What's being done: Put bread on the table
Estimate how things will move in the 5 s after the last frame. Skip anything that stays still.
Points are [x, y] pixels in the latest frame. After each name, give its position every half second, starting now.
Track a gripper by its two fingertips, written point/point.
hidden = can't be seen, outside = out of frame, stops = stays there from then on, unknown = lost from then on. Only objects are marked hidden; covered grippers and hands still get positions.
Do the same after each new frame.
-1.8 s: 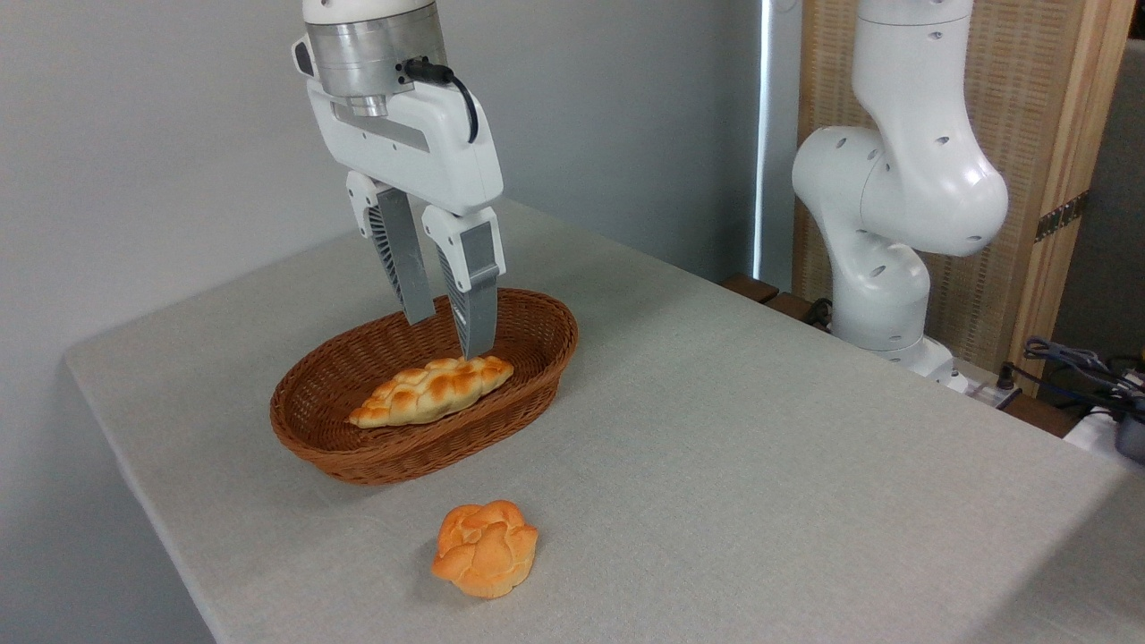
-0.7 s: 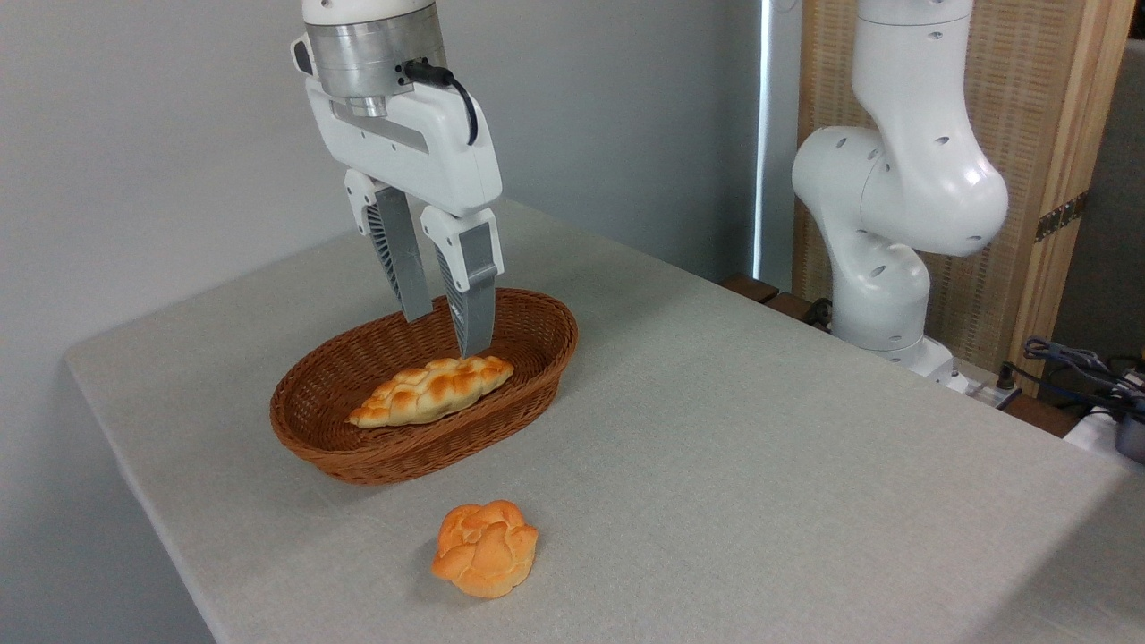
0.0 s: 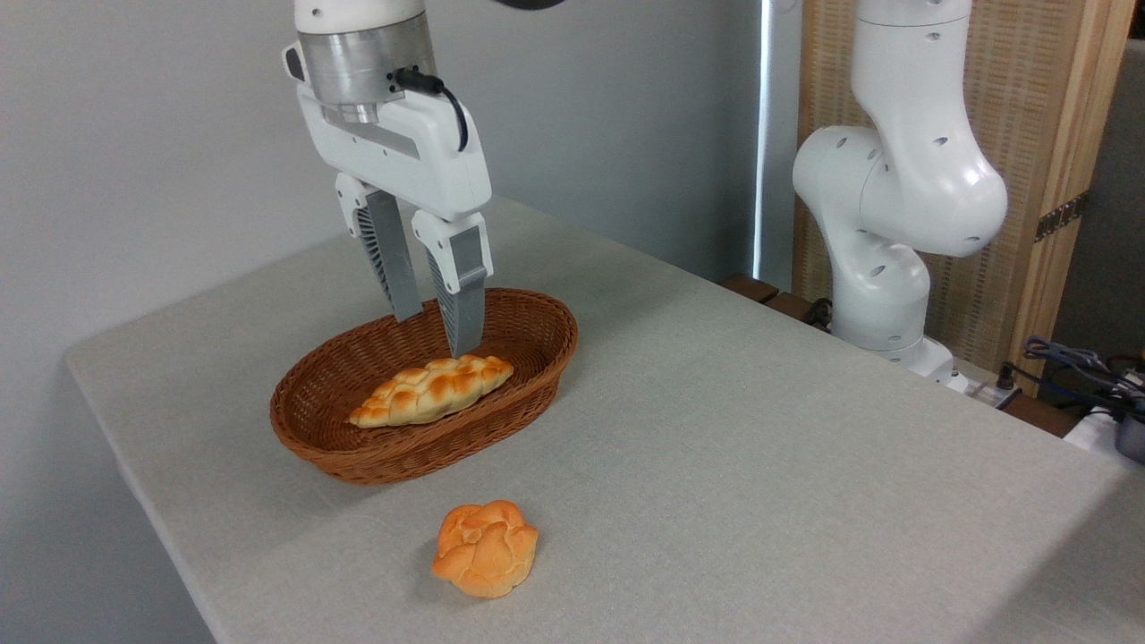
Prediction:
long braided bread: [431, 392] [431, 392] [431, 392] [431, 392] [431, 392] [431, 392] [431, 392] [430, 391] [443, 383] [479, 365] [514, 347]
robot gripper: [465, 352]/[410, 317] [440, 368]/[388, 334] [451, 385]/[412, 349] [457, 397]/[423, 360] [459, 405]/[428, 367] [458, 409]/[428, 371] [457, 409]/[430, 375] [454, 405]/[433, 379] [464, 395]/[449, 375] [496, 380]/[483, 360] [528, 365]/[518, 346]

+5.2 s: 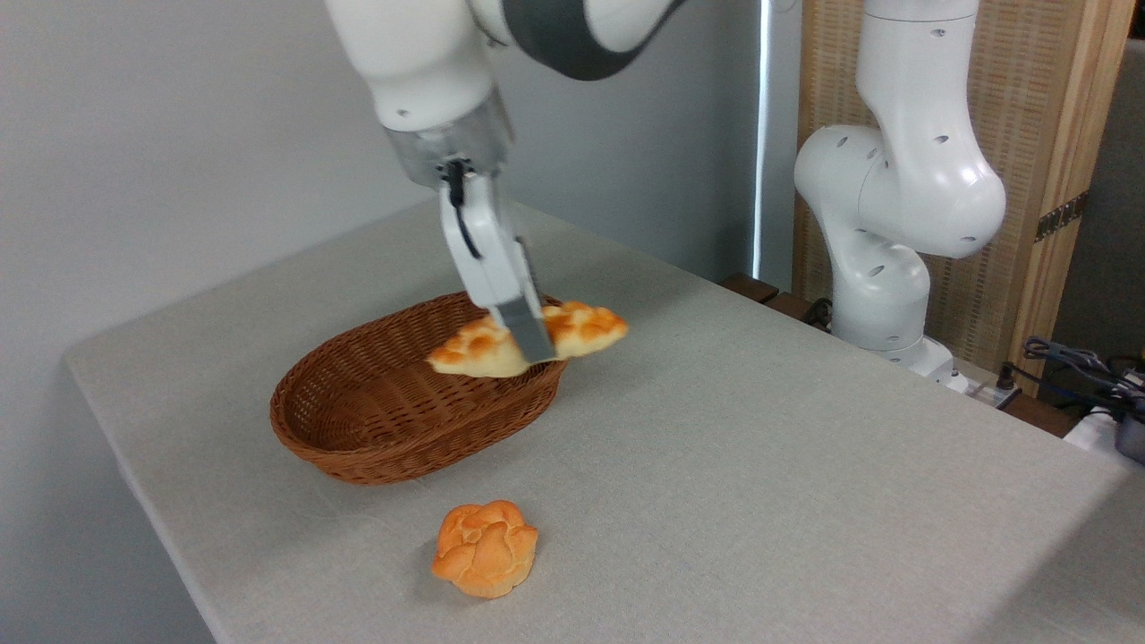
long braided bread: [528, 340] [572, 373] [617, 406] [619, 408] [621, 410] [626, 423] [633, 452] [641, 481] stops
robot gripper: [540, 360]/[531, 340] [585, 393]/[577, 370] [630, 426]/[623, 401] [633, 432]/[624, 397] [637, 438]/[625, 392] [626, 434]/[615, 384] [594, 415]/[587, 369] [562, 395]/[558, 354] [487, 362]/[451, 321] [443, 348]/[389, 308] [455, 348]/[405, 311]

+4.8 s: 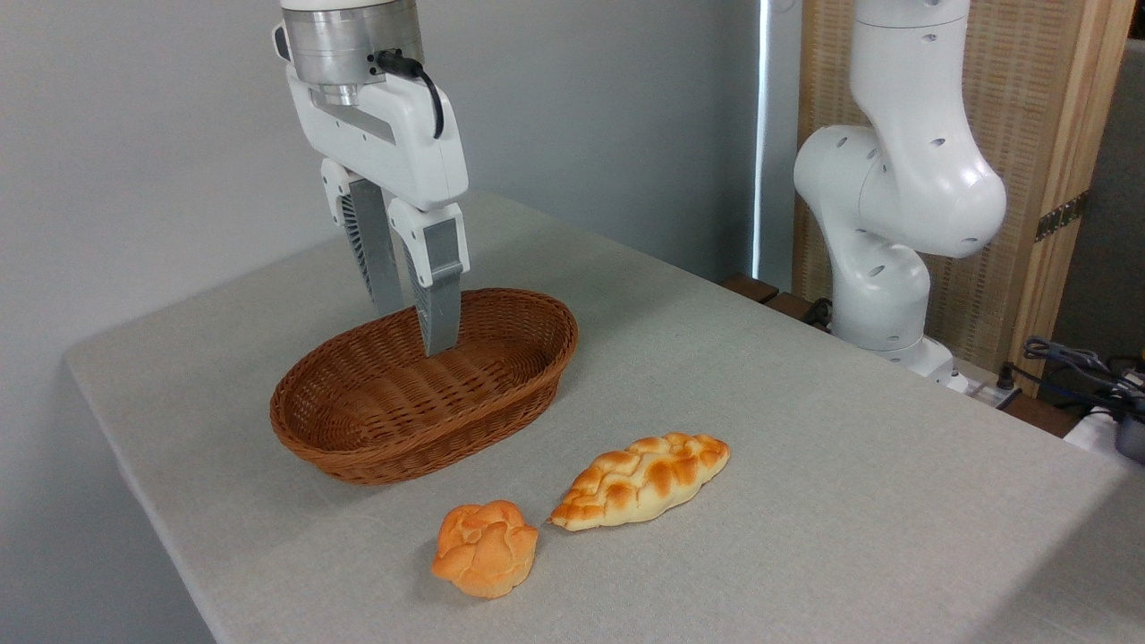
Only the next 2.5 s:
robot gripper: [442, 351]/[392, 313] [476, 343]/[424, 308] [478, 338]/[424, 302] [481, 334]/[426, 299] [495, 338]/[436, 302] [506, 340]/[444, 304]

